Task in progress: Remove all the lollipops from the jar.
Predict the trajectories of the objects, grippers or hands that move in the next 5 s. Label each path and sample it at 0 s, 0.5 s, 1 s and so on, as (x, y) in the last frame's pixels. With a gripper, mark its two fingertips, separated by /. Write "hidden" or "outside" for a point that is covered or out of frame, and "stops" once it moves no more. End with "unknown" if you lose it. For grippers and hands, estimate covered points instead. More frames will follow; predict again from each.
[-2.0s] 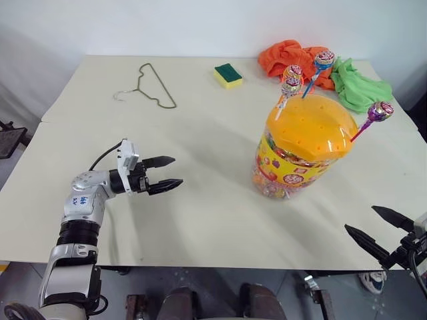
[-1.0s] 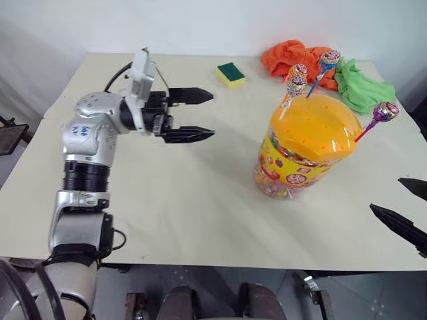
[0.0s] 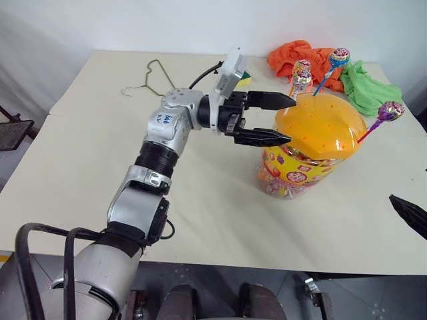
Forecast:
white lollipop: (298, 87) (300, 89) (302, 89) (308, 78) (276, 20) (159, 127) (146, 143) (137, 153) hidden hidden (141, 153)
left gripper: (296, 103)/(292, 139) (282, 99)/(282, 133) (302, 102)/(305, 122) (312, 84)/(316, 89) (285, 19)/(288, 23) (161, 131)/(163, 134) (142, 140)/(148, 147) (141, 127)/(154, 142) (230, 99)/(235, 127) (298, 73)/(304, 105) (300, 78)/(308, 97)
right gripper: (390, 196)/(425, 170) (392, 197)/(426, 171) (399, 197)/(426, 173) (403, 201)/(426, 175) (400, 193)/(426, 165) (384, 193)/(411, 161) (375, 192)/(401, 160) (372, 192)/(399, 161) (383, 193)/(414, 162) (390, 200)/(426, 170) (397, 204)/(426, 175)

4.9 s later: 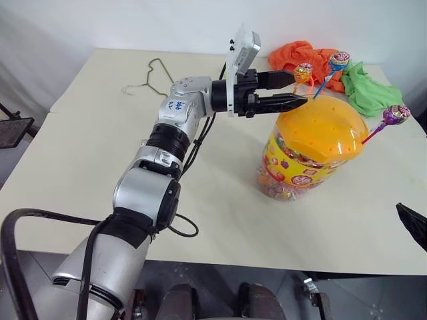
orange lollipop: (300, 79) (303, 73) (235, 105) (175, 147) (153, 179) (161, 175) (163, 175) hidden hidden hidden hidden
blue lollipop: (335, 69) (335, 69) (333, 69) (332, 69) (333, 69) (334, 69) (335, 69) (336, 65) (342, 59) (284, 73) (174, 114)
left gripper: (299, 77)/(308, 100) (306, 79)/(309, 83) (237, 109)/(240, 112) (176, 149)/(179, 152) (153, 179)/(157, 184) (149, 160)/(162, 181) (243, 90)/(252, 121) (306, 61)/(313, 86) (341, 60)/(346, 67) (287, 71)/(292, 75) (174, 112)/(177, 117)
right gripper: (396, 205)/(426, 175) (400, 201)/(426, 173) (402, 200)/(426, 170) (401, 197)/(426, 164) (389, 193)/(414, 158) (382, 193)/(406, 159) (383, 193)/(410, 159) (390, 198)/(418, 165) (397, 204)/(426, 172) (394, 196)/(421, 165) (383, 184)/(410, 153)

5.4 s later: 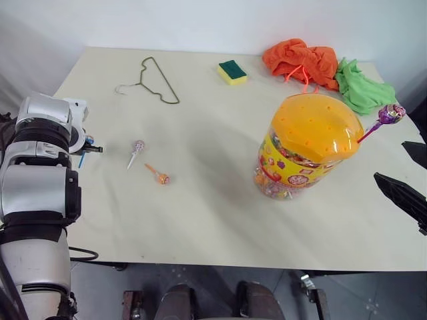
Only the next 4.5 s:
blue lollipop: (87, 147) (89, 153) hidden hidden hidden hidden hidden (85, 156) hidden hidden
purple lollipop: (386, 119) (383, 119) (382, 118) (382, 118) (382, 118) hidden hidden (412, 189) (406, 199) (404, 204)
left gripper: (83, 146)/(86, 150) (94, 118)/(116, 131) (157, 124)/(167, 150) (188, 128)/(189, 165) (209, 131)/(202, 177) (214, 123)/(205, 169) (218, 122)/(209, 166) (220, 126)/(211, 169) (216, 123)/(210, 162) (213, 119)/(210, 156)
right gripper: (374, 174)/(402, 143) (373, 175)/(398, 143) (373, 173)/(400, 143) (364, 156)/(393, 131) (354, 135)/(383, 115) outside outside (405, 194)/(407, 191) (398, 193)/(412, 195) (394, 185)/(420, 191)

